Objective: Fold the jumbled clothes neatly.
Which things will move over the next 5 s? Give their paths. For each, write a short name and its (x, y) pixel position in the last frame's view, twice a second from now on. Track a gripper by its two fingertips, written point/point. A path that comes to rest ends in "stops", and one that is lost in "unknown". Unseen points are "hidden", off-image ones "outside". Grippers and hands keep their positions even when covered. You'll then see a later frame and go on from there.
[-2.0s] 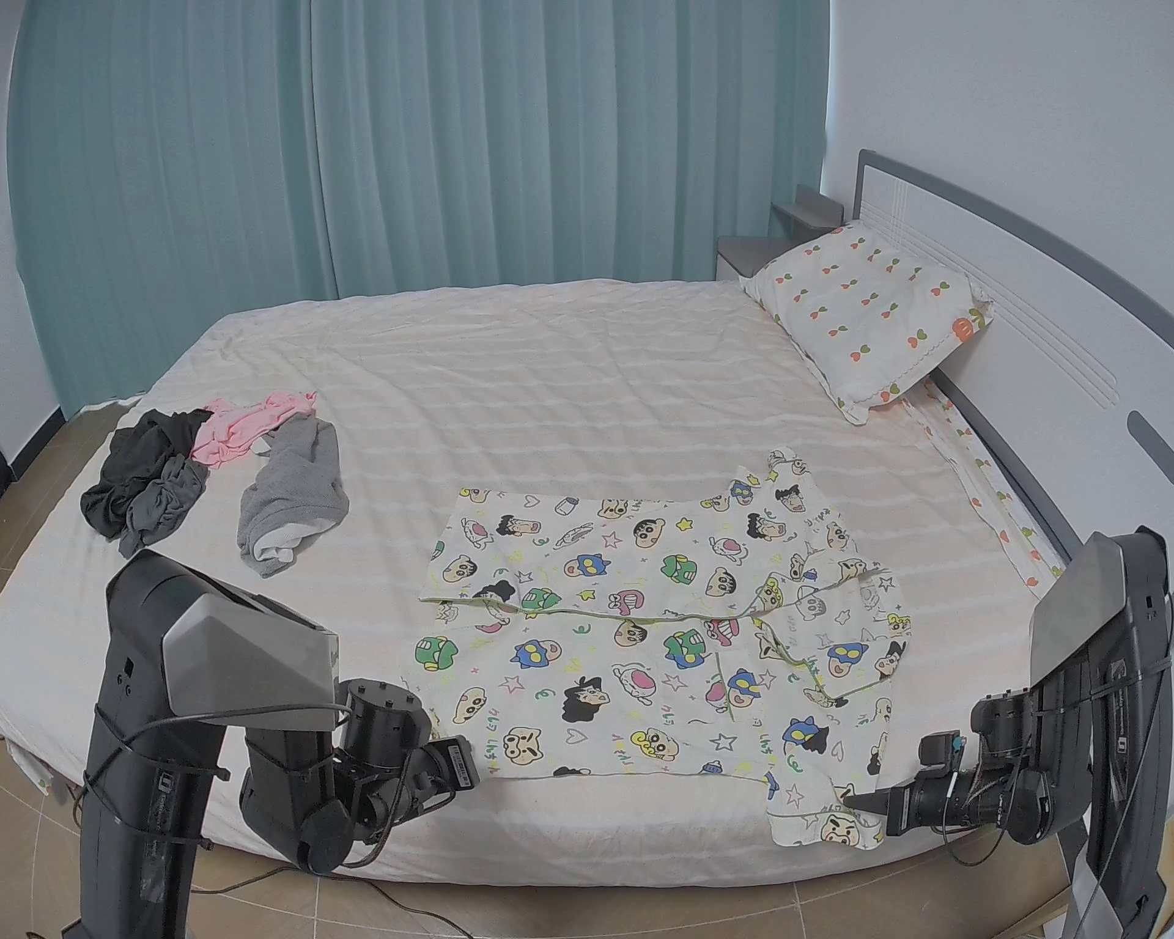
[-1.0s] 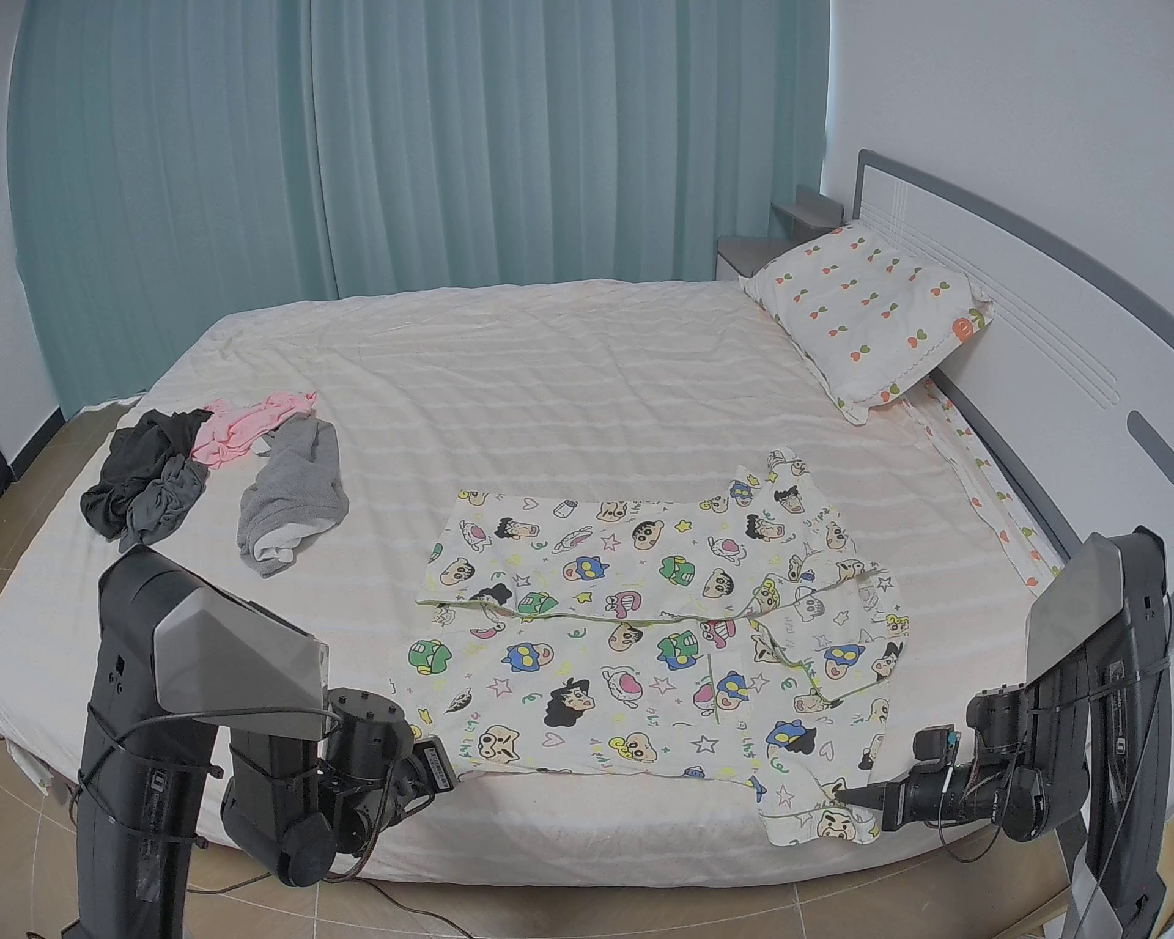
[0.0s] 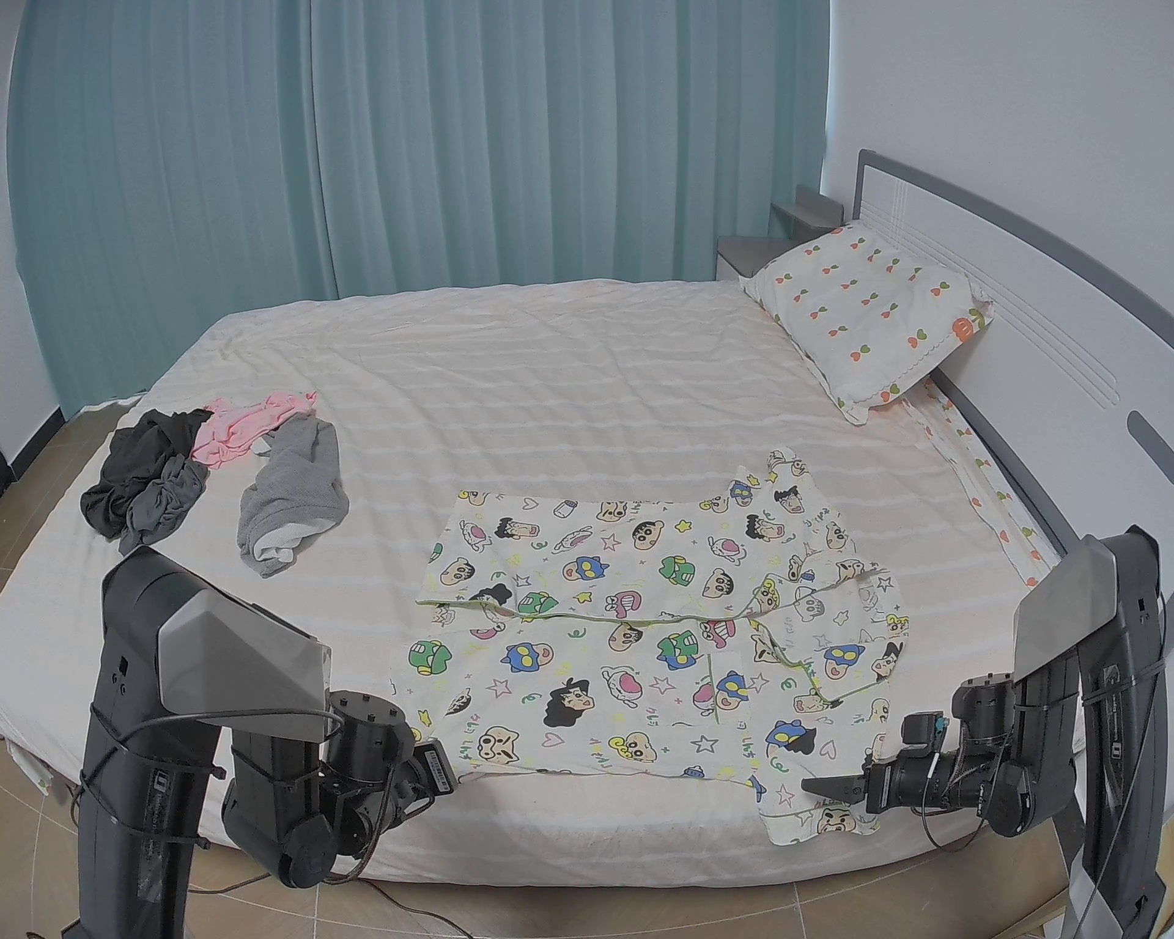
white cartoon-print pajama shirt: (655, 644) (654, 644) (650, 647) (648, 654) (649, 651) (659, 640) (660, 622) (660, 602) stops
robot's left gripper: (423, 748)/(426, 748) (423, 749)/(426, 749) (414, 768)/(417, 768) (411, 783)/(415, 782) (421, 742)/(424, 742) (424, 682)/(427, 681) (414, 679)/(417, 678) (411, 662)/(414, 661) (424, 619)/(426, 617) (435, 600)/(446, 593) (375, 563)/(433, 516)
robot's right gripper: (804, 782)/(849, 768) (819, 771)/(822, 771) (827, 786)/(828, 785) (831, 803)/(833, 802) (837, 781)/(839, 780) (851, 730)/(852, 730) (857, 672)/(859, 672) (855, 607)/(857, 607) (851, 587)/(853, 588) (848, 577)/(851, 578) (856, 565)/(897, 579)

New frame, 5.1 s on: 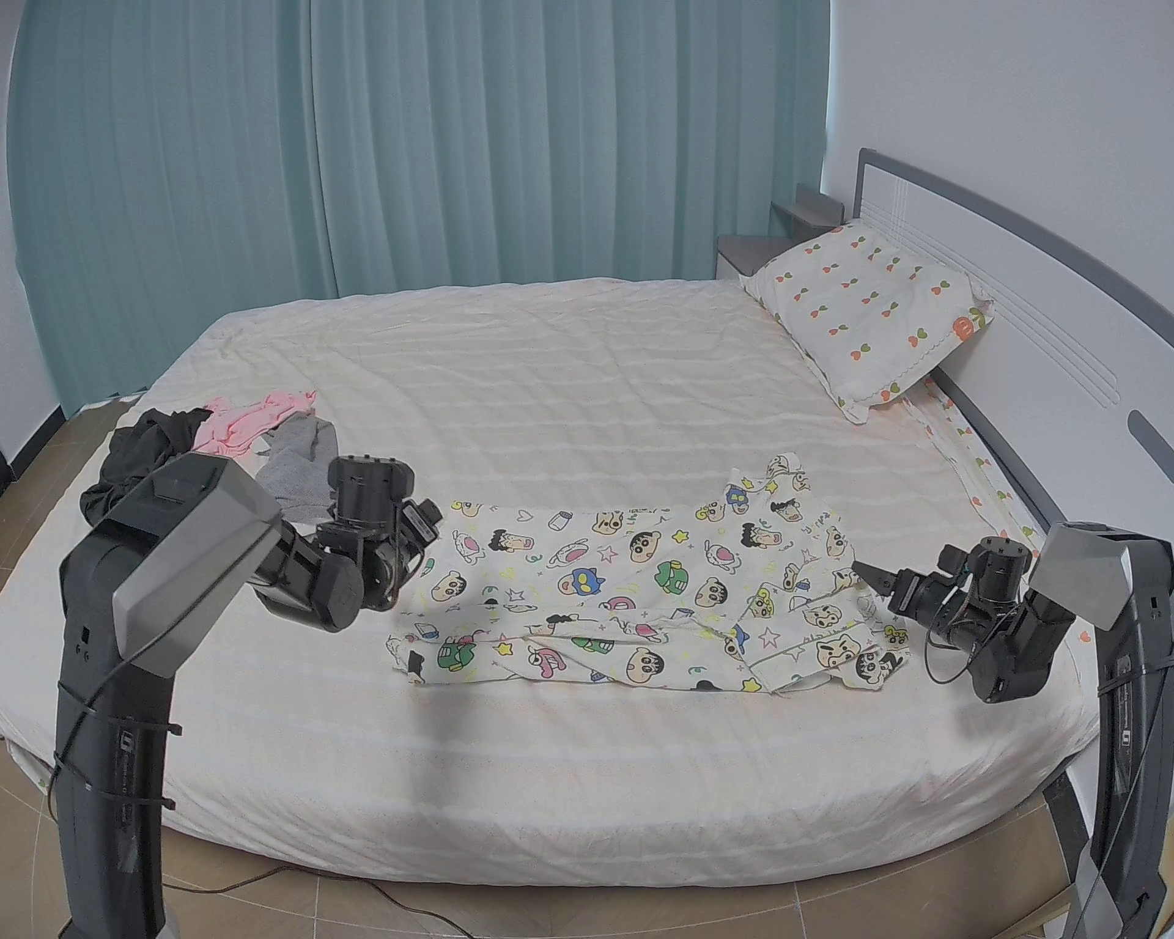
white cartoon-print pajama shirt: (657, 594) (657, 594) (657, 594) (660, 627) (660, 650) (688, 651) (703, 656) stops
robot's left gripper: (364, 553)/(421, 504) (352, 613)/(404, 554) (396, 685)/(431, 610) (405, 705)/(441, 634) (413, 712)/(451, 642) (412, 713)/(452, 645) (410, 729)/(470, 667) (434, 732)/(503, 676) (438, 734)/(505, 681) (438, 724)/(505, 673) (451, 713)/(489, 684)
robot's right gripper: (866, 562)/(907, 577) (889, 570)/(923, 606) (810, 636)/(840, 688) (798, 652)/(829, 703) stops

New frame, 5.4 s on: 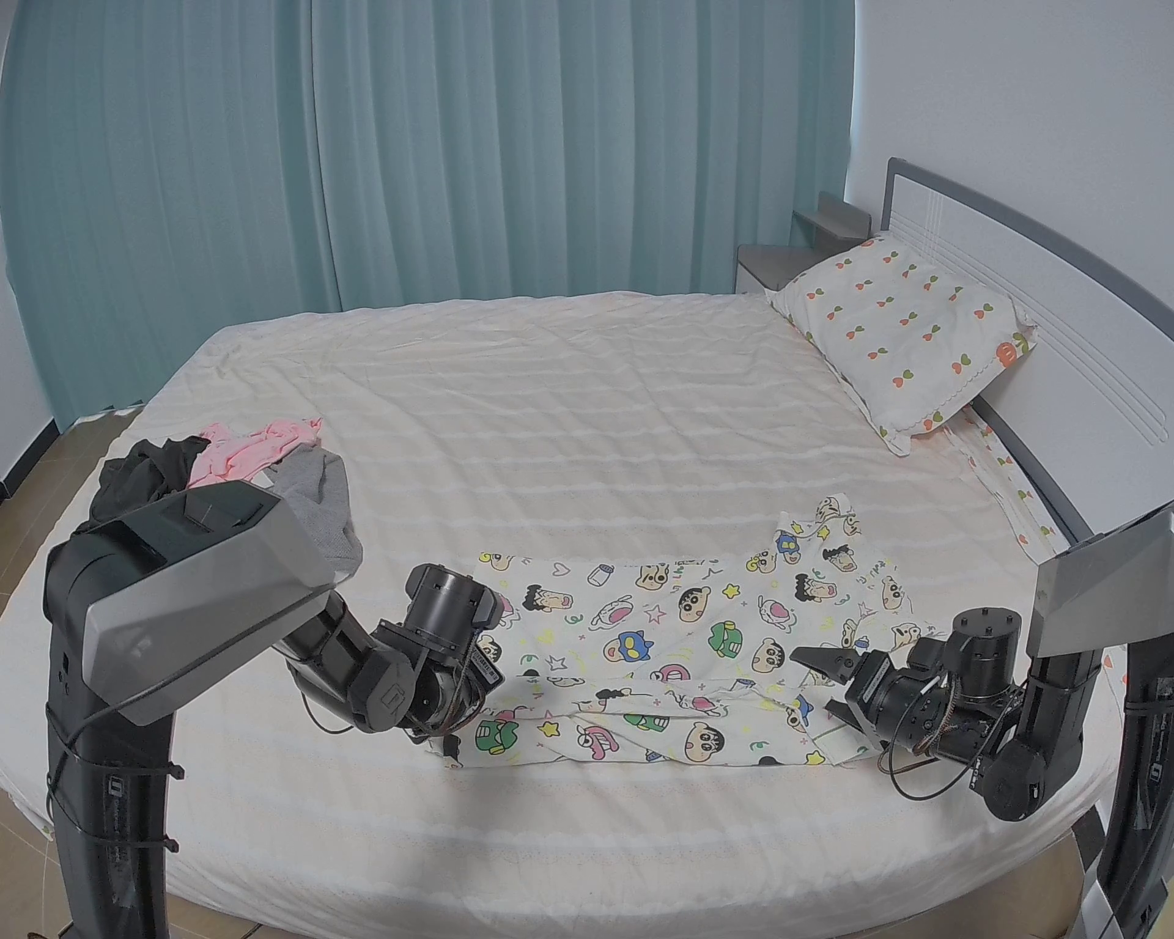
robot's left gripper: (460, 692)/(463, 690) (463, 630)/(466, 628) (454, 617)/(457, 614) (457, 627)/(459, 625) (456, 630)/(459, 628) stops
robot's right gripper: (796, 654)/(829, 704) (796, 655)/(830, 705) (797, 655)/(830, 705) (849, 625)/(887, 664) (899, 627)/(937, 659) (892, 654)/(932, 677) (866, 672)/(905, 691) (877, 683)/(881, 685) (894, 653)/(896, 654) (900, 641)/(902, 642) (908, 623)/(909, 624)

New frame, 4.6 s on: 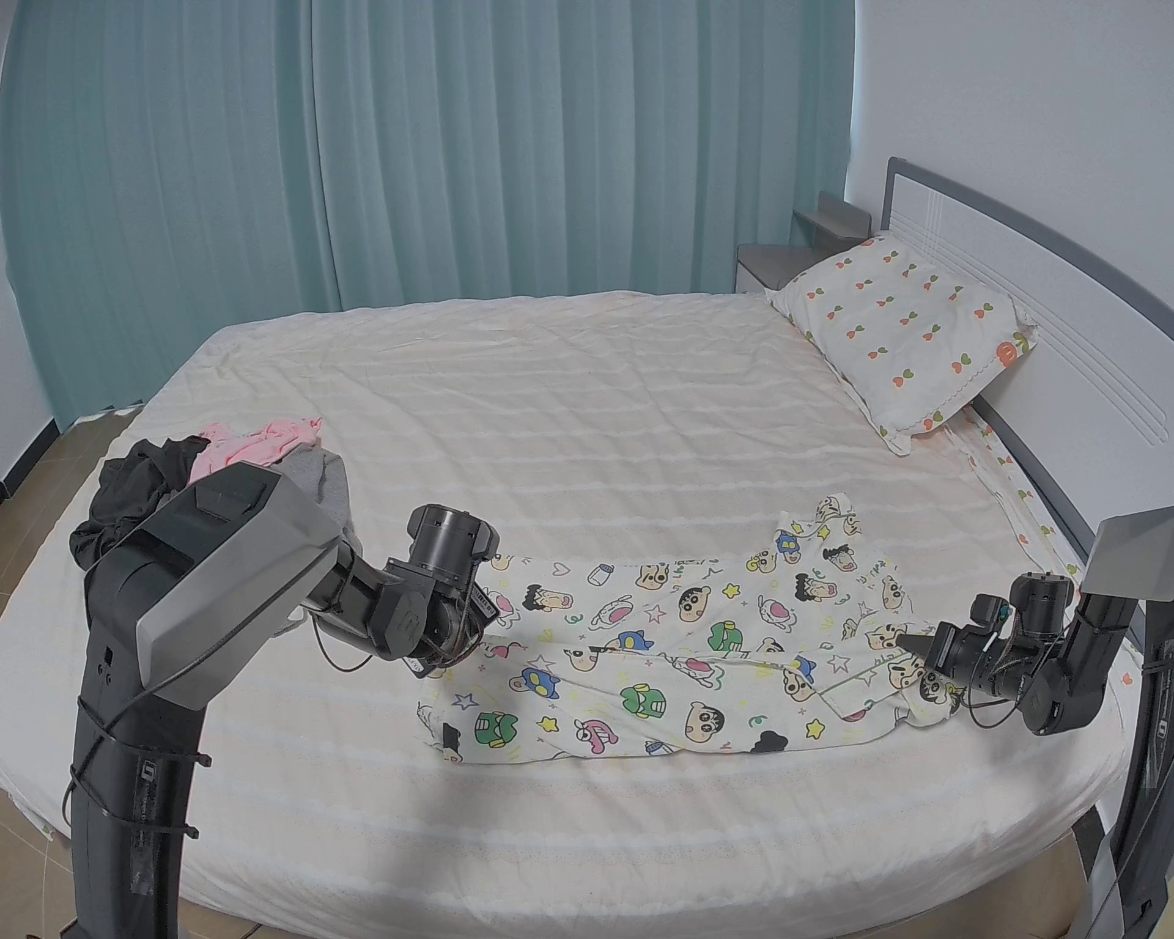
robot's left gripper: (456, 631)/(458, 629) (461, 637)/(463, 635) (474, 640)/(478, 637) (419, 648)/(480, 596) (403, 665)/(457, 595) (415, 686)/(452, 612) (411, 725)/(450, 653) stops
robot's right gripper: (902, 635)/(904, 636) (909, 620)/(911, 621) (910, 622)/(912, 623) (911, 610)/(946, 636) (921, 591)/(952, 634) (868, 633)/(901, 684) (861, 664)/(895, 713) (856, 645)/(885, 696) (879, 665)/(880, 668) (882, 675)/(884, 677) (875, 719)/(877, 722)

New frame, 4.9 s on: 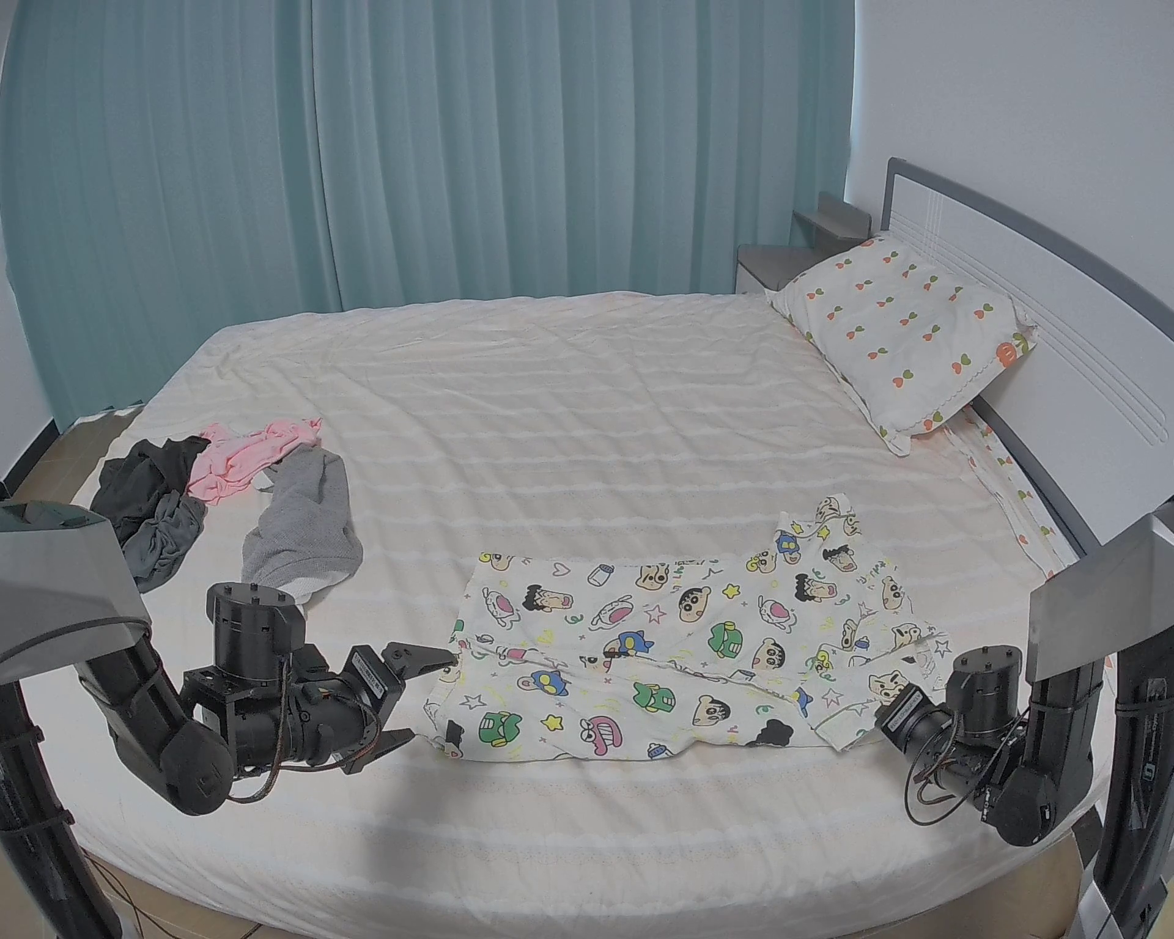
robot's left gripper: (411, 732)/(451, 661) (411, 732)/(451, 661) (411, 732)/(451, 661) (417, 737)/(458, 667) (417, 715)/(467, 653) (402, 696)/(477, 673) (425, 688)/(497, 673) (436, 690)/(508, 678) (443, 696)/(513, 684) (467, 698)/(470, 697) (450, 703)/(453, 702)
robot's right gripper: (879, 714)/(881, 716) (872, 728)/(875, 731) (861, 700)/(910, 748) (806, 652)/(853, 697) (792, 674)/(835, 723) (790, 686)/(834, 734) (786, 693)/(831, 740) stops

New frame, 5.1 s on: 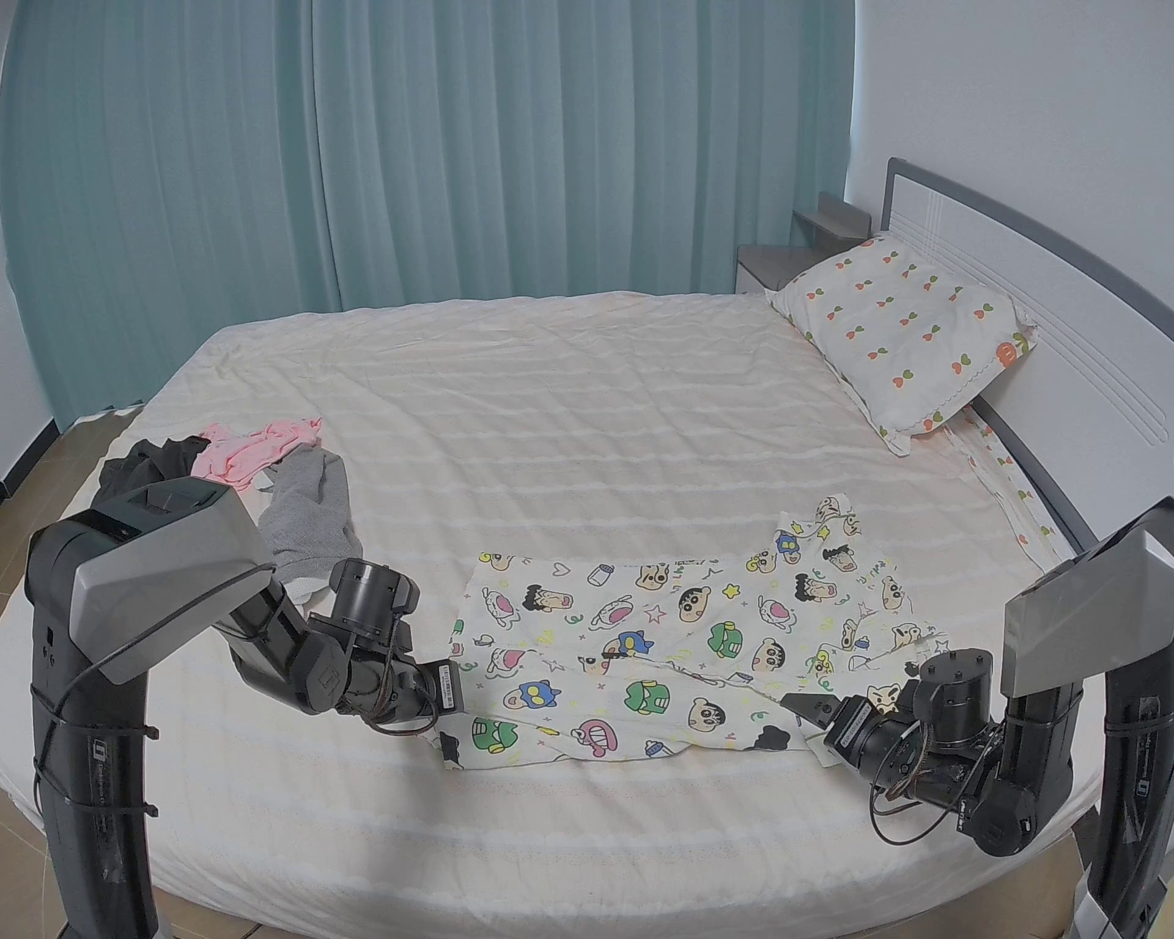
white cartoon-print pajama shirt: (703, 655) (701, 657) (699, 659) (699, 661) (697, 664) (697, 664) (681, 664) (653, 668) (650, 706) (652, 724) (653, 730)
robot's left gripper: (447, 705)/(450, 705) (432, 727)/(436, 726) (421, 762)/(424, 762) (428, 749)/(432, 749) (396, 754)/(472, 740) (435, 722)/(504, 660) (443, 731)/(506, 664) (447, 720)/(501, 646) (446, 723)/(502, 650) (434, 705)/(489, 634) (382, 630)/(448, 591)

